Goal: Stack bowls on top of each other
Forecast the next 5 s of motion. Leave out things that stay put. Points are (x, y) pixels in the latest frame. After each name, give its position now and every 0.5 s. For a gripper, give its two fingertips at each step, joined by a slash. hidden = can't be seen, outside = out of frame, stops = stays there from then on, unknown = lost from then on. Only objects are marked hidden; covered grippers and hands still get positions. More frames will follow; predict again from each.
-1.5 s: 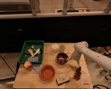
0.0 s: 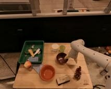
dark purple bowl: (62, 59) (61, 58) (61, 58) (60, 58) (60, 58) (59, 57) (58, 57) (58, 57) (57, 58) (56, 59) (55, 60)
robot's right gripper: (76, 63)/(65, 60) (71, 63)/(66, 61) (69, 61)/(68, 61) (70, 61)/(69, 61) (69, 59)/(69, 59) (68, 59)/(67, 59) (66, 59)/(65, 59) (64, 59)/(64, 59) (63, 60)/(63, 60) (62, 61)/(61, 61) (61, 63)/(60, 63)

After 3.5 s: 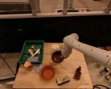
dark purple bowl: (58, 57) (57, 58) (56, 59) (55, 60) (54, 61) (54, 62) (53, 64) (52, 65) (51, 66) (50, 67) (50, 68)
robot's right gripper: (64, 59)/(64, 59) (63, 60)/(63, 60) (62, 61)/(61, 61) (61, 63)/(60, 63) (60, 65)/(59, 65) (59, 67)/(59, 67) (59, 67)/(58, 67) (58, 68)/(58, 68) (58, 68)/(57, 68) (58, 68)/(57, 68) (57, 68)/(56, 69)

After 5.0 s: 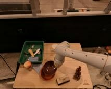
dark purple bowl: (50, 68) (50, 68) (51, 68) (52, 68) (52, 68) (53, 68) (54, 68) (54, 69) (55, 69) (56, 69) (57, 69)
orange bowl: (48, 73) (48, 72) (49, 72) (49, 72) (50, 72) (51, 71) (51, 71) (52, 71) (53, 70) (53, 70) (54, 70)
robot's right gripper: (57, 68)/(56, 69) (57, 69)/(56, 69) (58, 69)/(55, 70) (58, 70)/(55, 70) (61, 69)/(53, 70) (63, 69)/(54, 70) (63, 68)/(59, 68) (66, 66)/(58, 67) (68, 66)/(58, 66) (67, 66)/(58, 66) (69, 65)/(58, 66)

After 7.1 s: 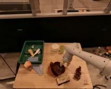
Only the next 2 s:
dark purple bowl: (59, 68) (55, 65) (54, 66) (53, 65) (51, 64)
orange bowl: (54, 70) (49, 68) (47, 67) (45, 68) (43, 68)
robot's right gripper: (67, 67)/(60, 67) (62, 67)/(61, 67) (61, 67)/(60, 67) (59, 65)/(59, 65) (58, 64)/(57, 64)

